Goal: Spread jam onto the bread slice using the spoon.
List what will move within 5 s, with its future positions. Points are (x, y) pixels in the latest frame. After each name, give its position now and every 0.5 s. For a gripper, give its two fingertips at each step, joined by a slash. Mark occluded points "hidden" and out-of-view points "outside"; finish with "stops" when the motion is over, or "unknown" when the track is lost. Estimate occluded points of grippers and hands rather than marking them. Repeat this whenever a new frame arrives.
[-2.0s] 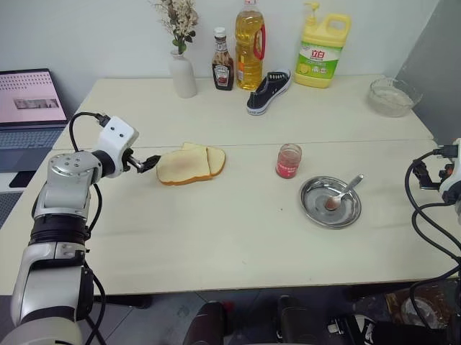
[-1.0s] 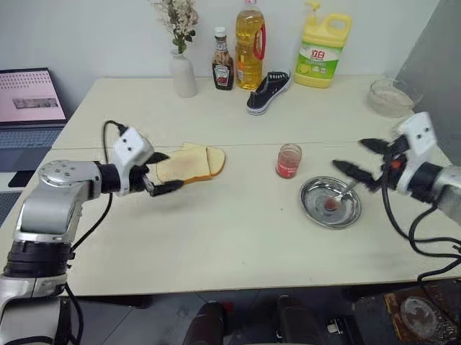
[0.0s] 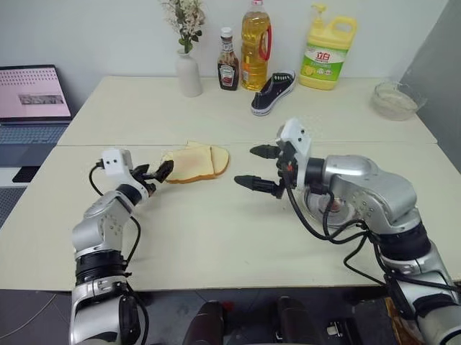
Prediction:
white bread slice: (184, 166) (186, 165) (202, 159) (243, 142) (245, 187) (245, 219) (249, 216) stops
left gripper: (173, 161)/(149, 165) (176, 162)/(162, 168) (190, 155)/(184, 158) (232, 132)/(226, 130) (241, 173)/(237, 168) (244, 201)/(241, 194) (254, 200)/(252, 193) (255, 199)/(256, 183) (248, 187)/(251, 157) (255, 204)/(264, 170) (252, 210)/(261, 176)
right gripper: (233, 179)/(249, 151) (229, 173)/(246, 146) (233, 170)/(250, 144) (244, 170)/(262, 147) (261, 194)/(275, 166) (279, 222)/(290, 191) (285, 222)/(298, 193) (292, 220)/(306, 193) (341, 201)/(365, 188) (361, 178)/(357, 171) (349, 180)/(342, 168)

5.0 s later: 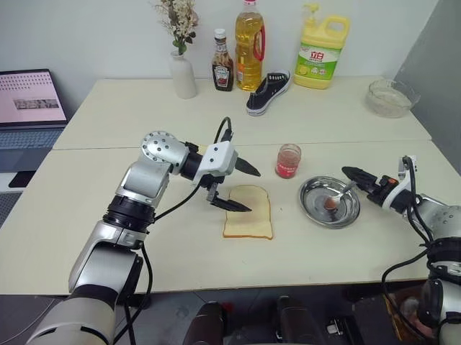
metal spoon: (341, 195) (340, 196) (344, 180) (307, 109) (301, 128) (295, 142) (292, 152) (294, 150) (298, 144) (303, 137) (290, 121)
left gripper: (252, 210)/(261, 176) (250, 210)/(258, 175) (250, 210)/(259, 175) (249, 197)/(247, 163) (253, 171)/(240, 142) (255, 167)/(241, 138) (255, 167)/(241, 138) (256, 166)/(243, 136) (257, 166)/(244, 135) (257, 165)/(246, 134) (238, 191)/(232, 159)
right gripper: (349, 180)/(342, 168) (349, 180)/(342, 170) (357, 162)/(351, 155) (317, 83)/(312, 73) (306, 108)/(300, 98) (298, 125)/(291, 117) (293, 139)/(287, 132) (300, 136)/(295, 129) (309, 128)/(305, 119) (320, 120)/(316, 111) (308, 98)/(303, 88)

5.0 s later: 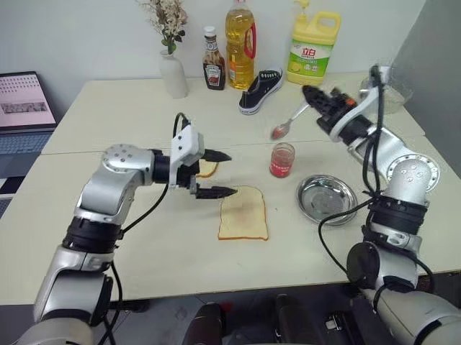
metal spoon: (290, 121) (241, 192) (242, 198) (244, 198) (248, 190) (251, 190) (256, 179) (247, 198) (256, 191) (254, 182) (255, 199)
left gripper: (238, 191)/(232, 159) (212, 241)/(208, 206) (209, 243)/(204, 209) (210, 240)/(206, 205) (212, 236)/(208, 201) (213, 236)/(210, 202) (213, 231)/(210, 197) stops
right gripper: (308, 98)/(303, 88) (232, 171)/(227, 165) (232, 181)/(227, 175) (234, 181)/(229, 176) (238, 174)/(233, 169) (241, 176)/(235, 170) (250, 160)/(244, 154) (248, 175)/(242, 168) (256, 171)/(251, 165) (254, 160)/(249, 153) (255, 178)/(249, 172)

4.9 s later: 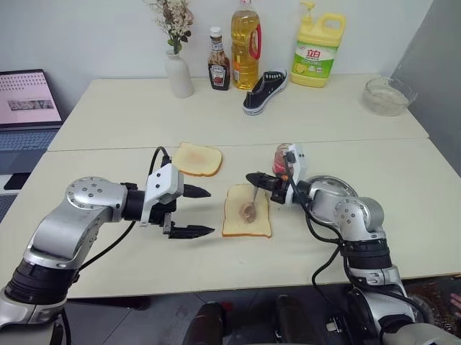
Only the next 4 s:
metal spoon: (253, 203) (264, 182) (246, 194) (251, 184) (275, 175) (345, 176) (355, 182) (349, 190) (345, 196)
left gripper: (215, 230)/(212, 195) (215, 230)/(212, 195) (215, 230)/(212, 195) (215, 229)/(212, 194) (225, 224)/(222, 189) (272, 215)/(270, 179) (281, 215)/(280, 179) (281, 218)/(280, 182) (277, 221)/(277, 185)
right gripper: (252, 183)/(246, 176) (265, 161)/(260, 154) (245, 171)/(239, 165) (253, 163)/(247, 156) (279, 153)/(274, 146) (359, 159)/(356, 149) (376, 165)/(372, 154) (377, 172)/(372, 158) (381, 174)/(377, 159)

